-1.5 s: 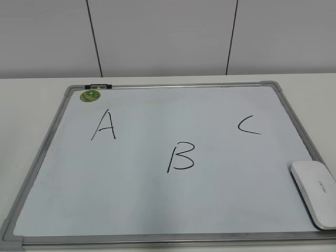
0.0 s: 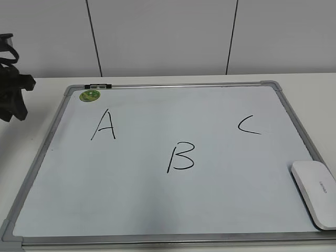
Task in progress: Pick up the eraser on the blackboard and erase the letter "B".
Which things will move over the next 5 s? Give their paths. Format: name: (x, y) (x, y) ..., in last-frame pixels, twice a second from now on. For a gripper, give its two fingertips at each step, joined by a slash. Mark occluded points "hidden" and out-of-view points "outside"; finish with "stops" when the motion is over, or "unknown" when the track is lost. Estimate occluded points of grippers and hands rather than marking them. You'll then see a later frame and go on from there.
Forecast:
robot's left gripper: (51, 102)/(62, 102) (61, 112)/(71, 113) (66, 130)/(75, 130) (68, 133)/(77, 133) (70, 135)/(80, 135) (74, 135)/(75, 135) stops
robot's right gripper: outside outside outside outside outside outside outside outside outside (317, 194)/outside (303, 192)/outside

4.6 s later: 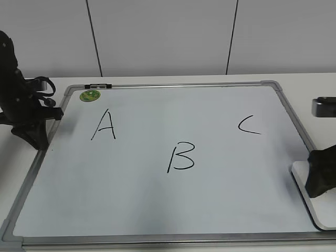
white board eraser: (319, 194) (319, 194) (319, 194) (317, 191) (312, 182) (295, 169) (239, 146) (205, 144) (192, 151) (178, 160) (165, 170)
robot's right gripper: (313, 194)/outside (301, 193)/outside (304, 191)/outside (300, 197)/(335, 196) (304, 197)/(333, 196) (282, 165)/(310, 164) (222, 142)/(246, 136) (192, 145)/(213, 137) (188, 148)/(209, 140) (158, 165)/(180, 153) (147, 174)/(169, 160)

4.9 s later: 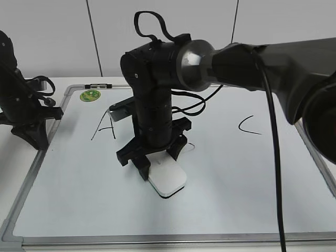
white board eraser: (162, 172) (182, 158) (210, 143) (226, 111) (253, 121) (283, 142) (305, 158) (305, 154) (304, 151) (302, 151) (301, 151)
robot's right gripper: (145, 175)/(167, 162) (167, 159)/(189, 149) (201, 141)/(223, 134) (210, 105)/(234, 98) (249, 121)/(276, 116) (286, 138)/(313, 138) (289, 159)/(314, 159) (286, 151)/(310, 151) (289, 149)/(313, 148) (287, 148)/(314, 146) (285, 134)/(313, 133)

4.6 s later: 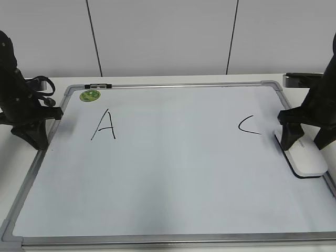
robot's left gripper: (75, 135)/(76, 135) (75, 135)/(76, 135) (59, 123)/(76, 124) (50, 110)/(68, 111) (19, 69)/(41, 70) outside/(1, 101) outside outside stops
robot's right gripper: (286, 147)/(314, 146) (285, 130)/(314, 129) (288, 131)/(314, 131) (288, 131)/(315, 131) (287, 122)/(316, 122) (288, 133)/(319, 131) outside outside outside outside outside

